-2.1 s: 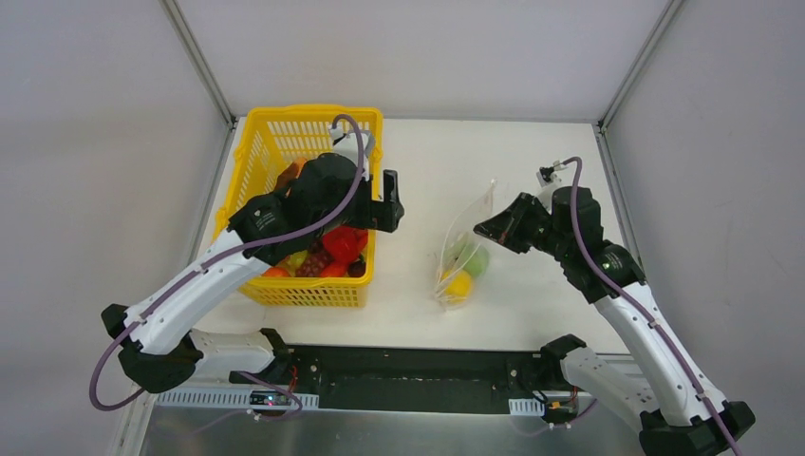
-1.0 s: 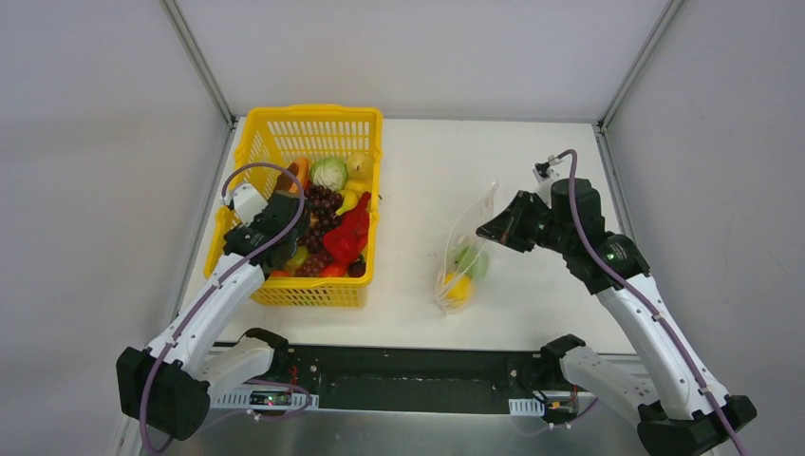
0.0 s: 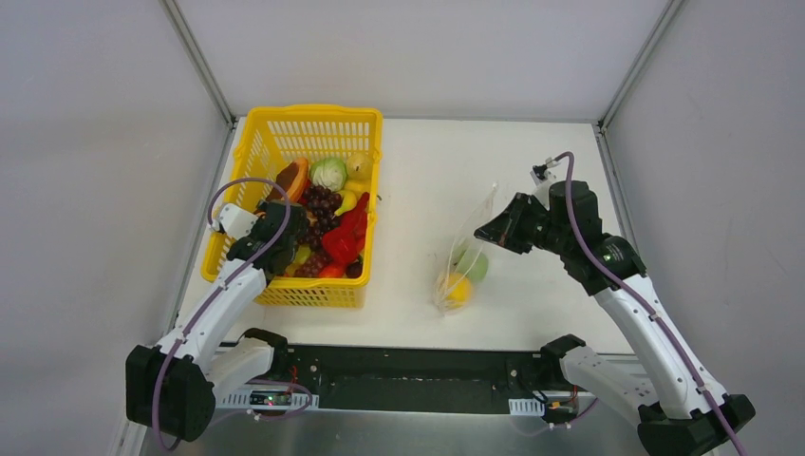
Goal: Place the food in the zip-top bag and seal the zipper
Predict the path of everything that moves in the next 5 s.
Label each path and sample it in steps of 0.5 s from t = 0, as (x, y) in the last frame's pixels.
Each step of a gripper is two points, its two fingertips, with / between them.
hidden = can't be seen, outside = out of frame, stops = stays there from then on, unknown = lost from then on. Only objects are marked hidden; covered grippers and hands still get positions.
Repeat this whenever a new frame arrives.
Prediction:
small orange pumpkin: hidden hidden hidden hidden (320, 179) (351, 187) (406, 201) (456, 217) (468, 227) (452, 227) (458, 227)
robot's left gripper: (262, 256)/(282, 224) (264, 260)/(285, 229) (270, 257)/(284, 240) (269, 251)/(284, 235) (286, 217)/(304, 205) (338, 198)/(357, 196) (386, 204)/(402, 211) (439, 218)/(453, 230) (448, 227)/(463, 239) (432, 228)/(449, 239) (438, 226)/(455, 239)

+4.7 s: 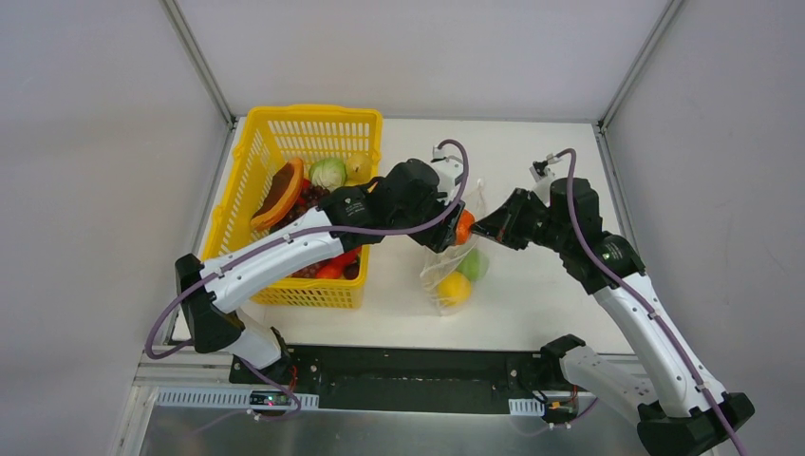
small orange pumpkin: (459, 227) (458, 228) (462, 229) (458, 243) (448, 260) (451, 262) (457, 266) (464, 270) (466, 272) (460, 271) (459, 271)
yellow lemon: (453, 288) (449, 290) (446, 288) (445, 286) (445, 288) (449, 291) (458, 294) (469, 297) (477, 297) stops
robot's left gripper: (438, 226)/(455, 238) (439, 226)/(456, 239) (444, 223)/(464, 233) (450, 225)/(476, 234) (445, 224)/(472, 235) (420, 211)/(451, 227) (432, 224)/(433, 224) (420, 227)/(442, 233) (364, 210)/(403, 218) (306, 216)/(345, 209) (323, 218)/(344, 208)

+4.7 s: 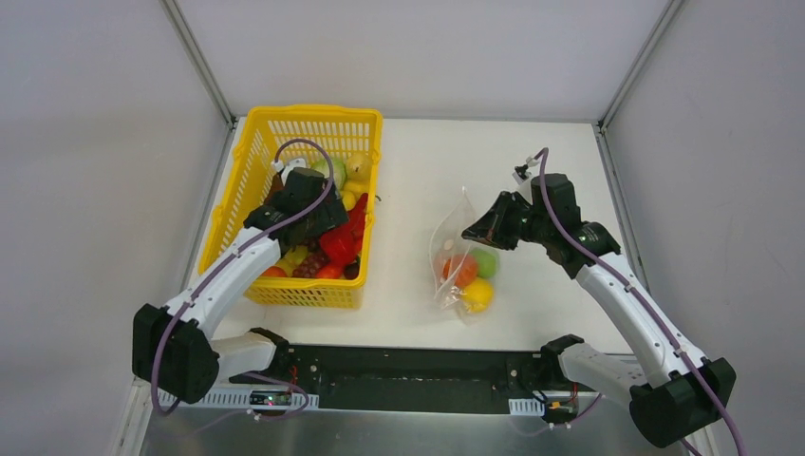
yellow banana: (345, 202) (339, 201) (334, 199) (334, 200) (338, 203) (351, 209) (371, 218) (405, 230) (445, 243) (463, 252) (464, 248)
robot's left gripper: (308, 225)/(343, 213) (331, 213)/(335, 211) (322, 207)/(322, 207) (313, 209)/(313, 209) (318, 203)/(318, 203) (327, 204)/(327, 204) (342, 198)/(342, 198) (389, 204)/(389, 204) (443, 206)/(443, 206) (456, 225)/(456, 226) (451, 220)/(451, 220)

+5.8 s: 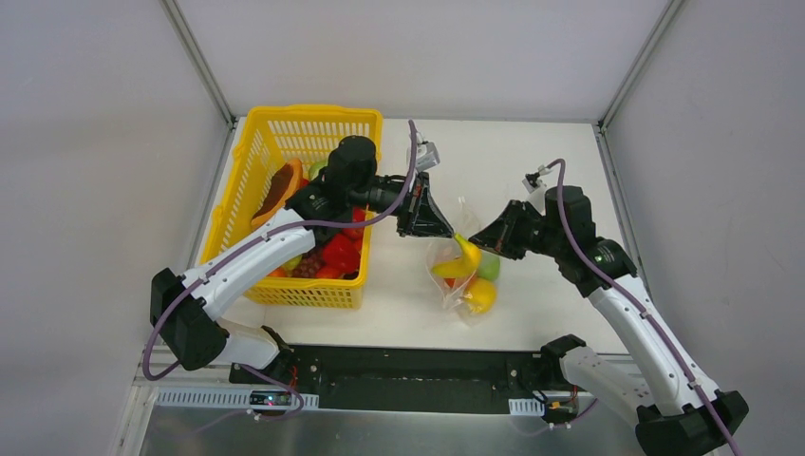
clear zip-top bag: (462, 263) (452, 262) (461, 267) (458, 258) (453, 261) (447, 265) (439, 269) (451, 272) stops
small orange pumpkin: (458, 276) (445, 275) (456, 273) (452, 265) hidden hidden (430, 286) (442, 286) stops
yellow banana: (462, 261) (445, 264) (440, 266) (437, 261) hidden hidden (448, 285) (465, 288) (469, 286) stops
yellow lemon: (479, 296) (461, 299) (465, 302) (456, 291) (458, 301) (458, 308) (450, 304) (456, 316) (460, 312) stops
round green fruit: (484, 266) (467, 267) (490, 278) (482, 269) (467, 267) (458, 266) hidden (471, 284) (467, 277) stops
robot's left gripper: (455, 232)/(455, 233) (437, 244)/(437, 244) (432, 260)/(432, 260) (424, 252)/(424, 252) (422, 277)/(422, 277) (437, 278)/(437, 279) (445, 255)/(445, 264) (427, 220)/(439, 260) (356, 199)/(391, 227) (289, 192)/(333, 194) (282, 197)/(321, 189)
robot's right gripper: (470, 240)/(470, 240) (470, 239)/(470, 239) (468, 242)/(468, 242) (467, 245)/(467, 245) (459, 246)/(459, 246) (457, 248)/(457, 248) (457, 250)/(457, 250) (462, 244)/(462, 244) stops

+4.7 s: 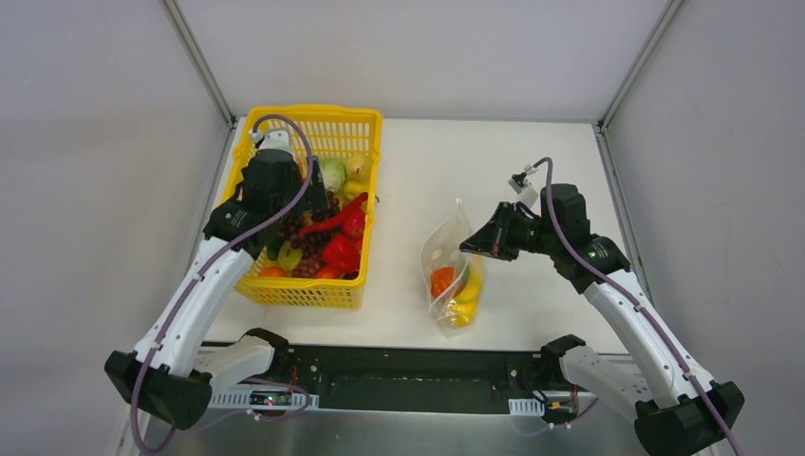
dark purple grape bunch: (309, 213) (309, 213) (309, 213) (312, 217) (312, 219) (315, 211) (320, 194) (326, 177) (386, 187) (428, 200) (445, 222)
yellow lemon: (462, 311) (459, 309) (457, 309) (459, 309) (460, 311) (459, 310) (456, 309) (453, 307) (447, 302) stops
robot's left gripper: (281, 195)/(322, 190) (293, 192)/(328, 185) (306, 215)/(335, 209) (320, 224)/(322, 223) (312, 222)/(314, 221) (308, 216)/(311, 215) (306, 205)/(309, 204) (323, 189)/(325, 189) (381, 193)/(382, 194) (424, 208)/(425, 209) (439, 227)/(441, 228)

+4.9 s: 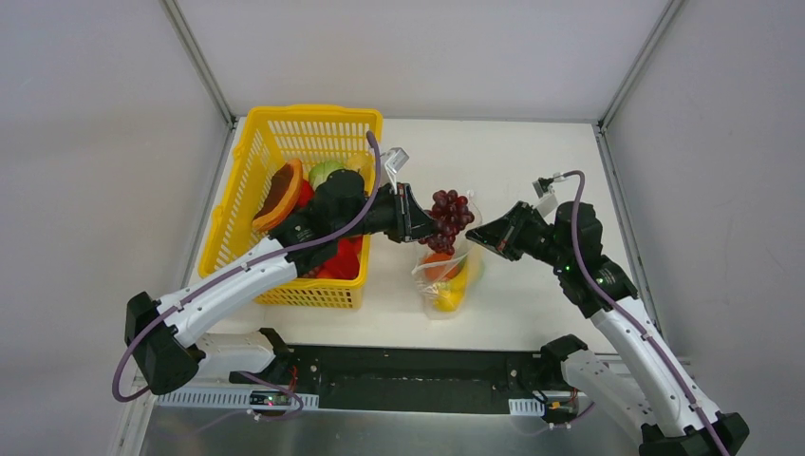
clear zip-top bag: (448, 258) (448, 258) (450, 260) (454, 264) (464, 272) (468, 273) (469, 272) (458, 268) (450, 263) (446, 257) (443, 253)
small orange pumpkin: (439, 267) (441, 266) (442, 269) (446, 273) (455, 277) (460, 278) (463, 278) (452, 275) (442, 271) (434, 267) (428, 262)
yellow banana: (458, 276) (462, 275) (464, 275) (467, 275) (478, 277) (482, 276) (484, 277) (471, 276) (462, 273) (457, 267) (453, 263)
dark purple grape bunch: (447, 220) (440, 232) (444, 242) (441, 256) (443, 265) (445, 264) (449, 263) (445, 259) stops
yellow lemon: (448, 297) (449, 298) (452, 300) (459, 302) (471, 309) (478, 309) (479, 309) (460, 307) (446, 304) (437, 300) (430, 297)
round green fruit: (468, 267) (472, 270) (474, 271) (480, 272) (492, 278) (498, 276) (500, 277) (486, 278) hidden hidden hidden
robot's left gripper: (441, 226)/(443, 226) (436, 240)/(438, 241) (444, 249)/(446, 251) (433, 246)/(446, 255) (427, 228)/(450, 246) (404, 230)/(433, 241) (413, 243)/(435, 248) (429, 241)/(429, 241) (435, 219)/(435, 219) (420, 223)/(421, 223) (406, 222)/(427, 228)

